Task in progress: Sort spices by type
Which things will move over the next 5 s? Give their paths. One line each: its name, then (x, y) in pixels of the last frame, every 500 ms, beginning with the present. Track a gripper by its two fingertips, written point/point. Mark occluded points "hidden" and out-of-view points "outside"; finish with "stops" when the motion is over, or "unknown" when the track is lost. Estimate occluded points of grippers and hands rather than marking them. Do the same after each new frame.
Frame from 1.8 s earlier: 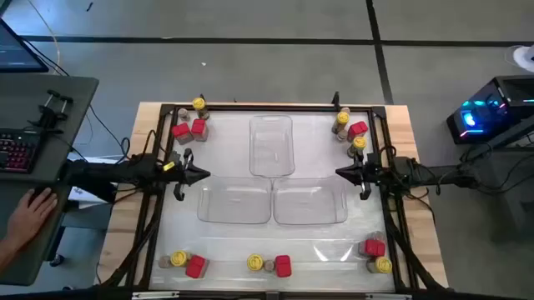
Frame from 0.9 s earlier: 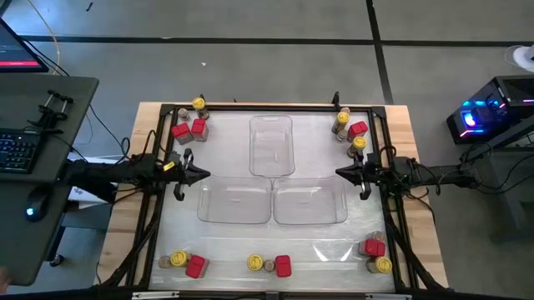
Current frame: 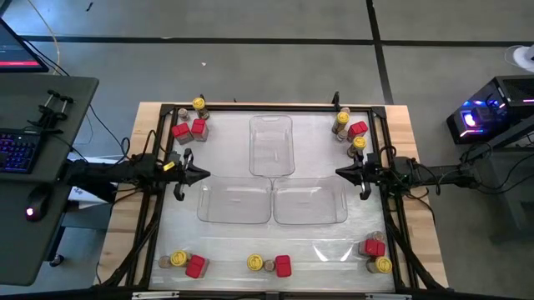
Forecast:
yellow-lidded spice jar: (356, 148) (356, 148) (356, 148) (356, 148) (356, 148) (356, 148) (356, 148) (356, 148) (356, 151) (355, 155) (355, 158)
robot's right gripper: (335, 171)/(335, 171) (335, 171)/(335, 171) (335, 171)/(335, 171) (373, 131)/(373, 131) (360, 132)/(368, 125) (353, 141)/(369, 138) (355, 140)/(370, 139) (353, 143)/(367, 140) (351, 146)/(365, 142) (357, 150)/(367, 145) (352, 157)/(360, 152)

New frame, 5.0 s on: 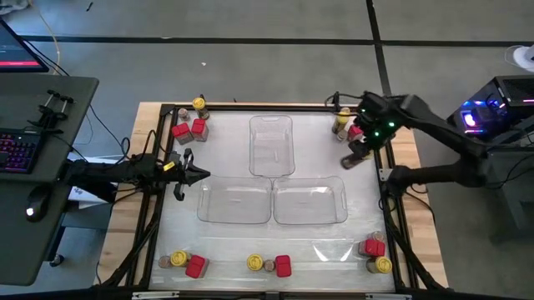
yellow-lidded spice jar: (355, 158) hidden hidden hidden hidden (326, 189) stops
yellow-lidded spice jar: (379, 265) (379, 265) (379, 265) (379, 265) (379, 265) (379, 265) (379, 265) (379, 265) (378, 267) (365, 272) (341, 266)
robot's right gripper: (352, 157)/(360, 152) (328, 202)/(328, 190) (328, 196)/(329, 184) (325, 198)/(326, 180) (331, 196)/(333, 178) (367, 257)/(376, 241) (380, 274)/(393, 259) (379, 274)/(393, 261) (380, 275)/(392, 264) (387, 291)/(393, 279) (340, 233)/(347, 224)

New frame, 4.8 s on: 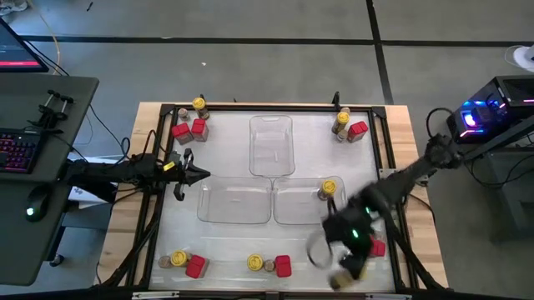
yellow-lidded spice jar: (345, 277) (334, 249) (323, 220) (312, 192) (323, 208) (328, 209) (333, 210) stops
robot's right gripper: (355, 277)/(359, 267) (339, 212)/(346, 204) (326, 205)/(333, 195) (326, 199)/(327, 187) (327, 214)/(332, 204) (326, 214)/(335, 204) (335, 217)/(345, 207) stops

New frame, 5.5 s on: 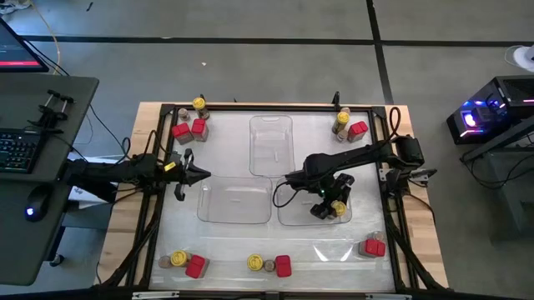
robot's right gripper: (337, 217)/(345, 206) (336, 217)/(347, 202) (327, 217)/(339, 199) (322, 233)/(333, 213) (340, 218)/(340, 217) (349, 203)/(349, 203) (337, 211)/(337, 211) (335, 210)/(335, 210) (334, 207)/(334, 207) (337, 199)/(337, 199) (338, 190)/(338, 190)

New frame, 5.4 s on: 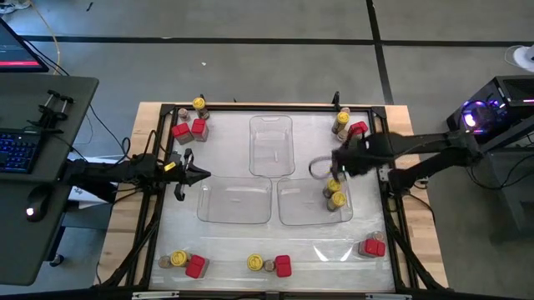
yellow-lidded spice jar: (340, 122) (340, 122) (340, 122) (340, 122) (340, 122) (340, 122) (332, 116) (320, 164) hidden hidden hidden
robot's right gripper: (350, 167)/(350, 167) (344, 116)/(347, 116) (337, 112)/(352, 110) (335, 115)/(349, 114) (334, 121)/(348, 120) (335, 120)/(345, 119) (327, 112)/(336, 109) (310, 163)/(316, 157) (308, 195)/(313, 184) (309, 192)/(313, 182) (310, 193)/(314, 180)

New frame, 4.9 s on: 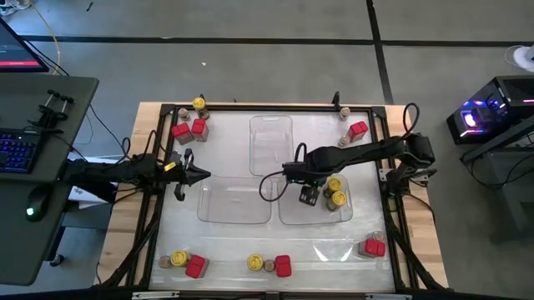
robot's left gripper: (211, 175)/(211, 175) (211, 175)/(211, 175) (211, 175)/(211, 175) (211, 175)/(211, 175) (209, 168)/(209, 168) (183, 120)/(183, 120) (197, 95)/(203, 98) (192, 97)/(203, 99) (193, 100)/(203, 101) (193, 92)/(203, 93) (191, 93)/(205, 95)
robot's right gripper: (309, 191)/(314, 179) (318, 195)/(322, 181) (316, 189)/(318, 176) (289, 158)/(291, 152) (273, 120)/(274, 120) (273, 119)/(273, 119) stops

